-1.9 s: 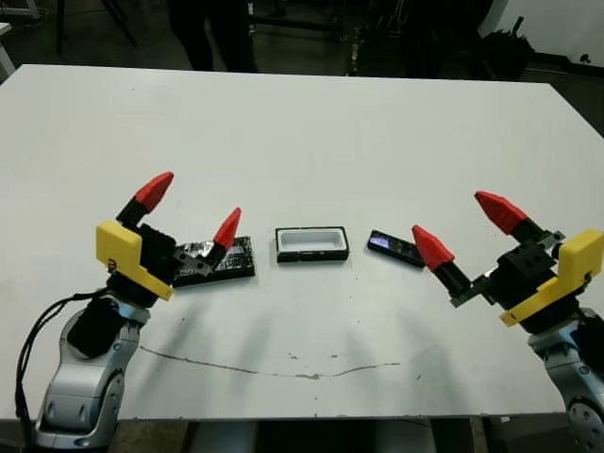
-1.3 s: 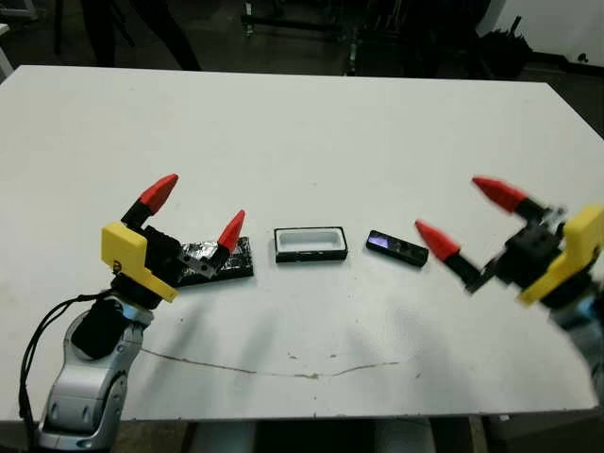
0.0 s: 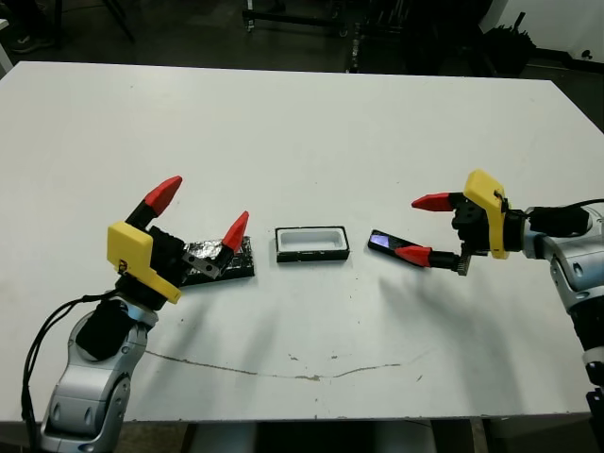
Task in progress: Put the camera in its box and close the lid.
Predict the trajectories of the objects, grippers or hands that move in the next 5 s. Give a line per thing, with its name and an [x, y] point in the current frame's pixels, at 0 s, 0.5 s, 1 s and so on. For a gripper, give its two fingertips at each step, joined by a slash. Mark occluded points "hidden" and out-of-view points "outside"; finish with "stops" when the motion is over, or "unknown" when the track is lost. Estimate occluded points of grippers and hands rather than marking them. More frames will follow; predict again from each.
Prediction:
small black camera: [399, 248] [399, 248] [399, 248] [399, 248] [397, 249] [393, 251] [375, 227] [348, 188] [336, 197] [328, 218] [322, 231]
right gripper: [412, 204]/[394, 251] [407, 214]/[391, 261] [402, 223]/[388, 268] [396, 231]/[383, 267] [389, 237]/[380, 259] [386, 239]/[377, 259] [367, 217]/[361, 237] [338, 177]/[335, 200] [326, 186]/[325, 209] [319, 208]/[320, 230] [313, 221]/[316, 243]

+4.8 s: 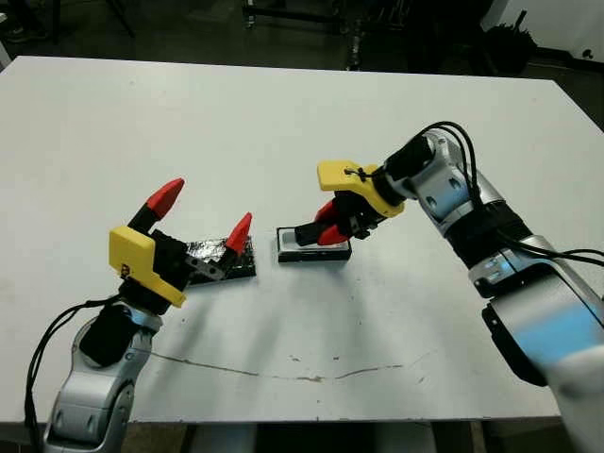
small black camera: [324, 230] [319, 232] [315, 235] [311, 237] [308, 237] [310, 239] stops
left gripper: [183, 179]/[250, 212] [185, 181]/[252, 214] [186, 182]/[253, 215] [188, 183]/[255, 216] [189, 185]/[255, 218] [191, 186]/[257, 219] stops
right gripper: [314, 221]/[317, 243] [310, 222]/[313, 244] [307, 224]/[310, 246] [303, 226]/[306, 248] [297, 226]/[301, 248] [293, 225]/[299, 249] [303, 196]/[311, 241] [327, 143]/[331, 199] [333, 161]/[334, 199] [339, 179]/[336, 200] [342, 197]/[337, 204]

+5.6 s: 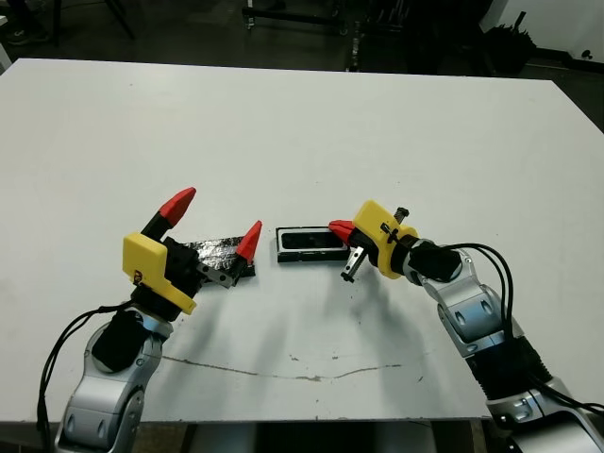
glossy black box lid: [212, 261] [212, 261] [212, 261] [212, 261] [212, 261] [212, 261] [212, 261] [213, 263] [214, 256] [234, 225] [251, 230]
left gripper: [194, 188]/[261, 221] [190, 185]/[256, 220] [186, 152]/[233, 215] [206, 189]/[224, 253] [212, 215]/[218, 274] [213, 226]/[217, 283] [210, 234]/[217, 282] [209, 244]/[215, 279] [210, 236]/[216, 274] [223, 209]/[238, 240] [241, 214]/[253, 246]
right gripper: [330, 223]/[328, 226] [348, 216]/[346, 219] [434, 174]/[430, 178] [471, 200]/[466, 203] [468, 207]/[463, 210] [466, 207]/[460, 210] [467, 207]/[461, 210] [469, 207]/[462, 210] [472, 206]/[465, 210] [468, 207]/[462, 210] [466, 209]/[460, 213]

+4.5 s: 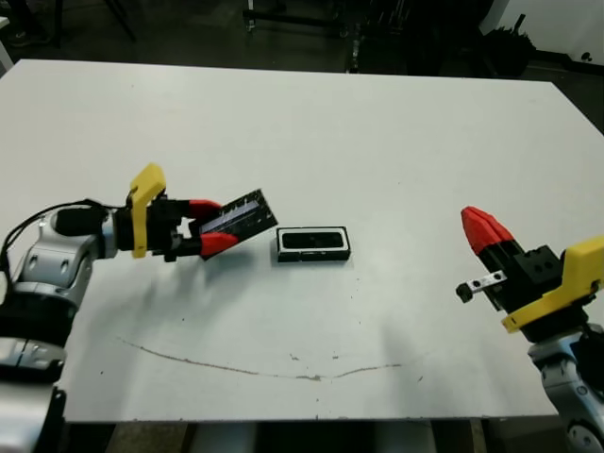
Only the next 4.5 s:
glossy black box lid: [234, 225] [251, 230] [267, 236] [282, 239] [300, 241] [319, 244] [322, 244] [321, 244] [316, 243] [315, 243]
left gripper: [223, 209]/[238, 240] [241, 214]/[253, 246] [259, 219]/[268, 252] [275, 222]/[282, 256] [296, 223]/[303, 258] [318, 225]/[325, 260] [324, 227]/[331, 264] [330, 223]/[338, 268] [297, 199]/[314, 242] [205, 154]/[248, 180]
right gripper: [468, 207]/[462, 210] [466, 209]/[460, 213] [464, 212]/[458, 215] [465, 213]/[458, 216] [468, 212]/[461, 216] [471, 214]/[464, 218] [469, 219]/[462, 222] [464, 220]/[457, 224] [462, 218]/[455, 221] [464, 212]/[458, 215]

